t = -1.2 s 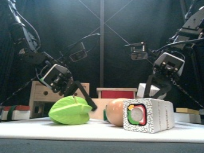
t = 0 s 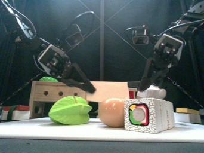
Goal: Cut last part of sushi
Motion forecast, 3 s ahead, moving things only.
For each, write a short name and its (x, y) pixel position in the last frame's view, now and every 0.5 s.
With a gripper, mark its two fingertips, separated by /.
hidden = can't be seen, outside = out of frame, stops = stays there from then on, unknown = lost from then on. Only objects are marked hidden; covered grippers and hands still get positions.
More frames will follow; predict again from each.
toy cleaver with black handle: (111, 91) (115, 87) (116, 90) (116, 91) (116, 90) (116, 90) (117, 96)
left gripper: (94, 91)/(92, 90) (96, 88)/(94, 87) (96, 91)/(94, 90) (96, 92)/(94, 91) (96, 91)/(94, 90) (96, 92)/(94, 91) (96, 99)/(94, 98)
right gripper: (140, 90)/(143, 89) (146, 85)/(149, 83) (146, 89)/(149, 87) (147, 90)/(150, 88) (147, 88)/(150, 87) (147, 88)/(150, 86) (148, 95)/(151, 93)

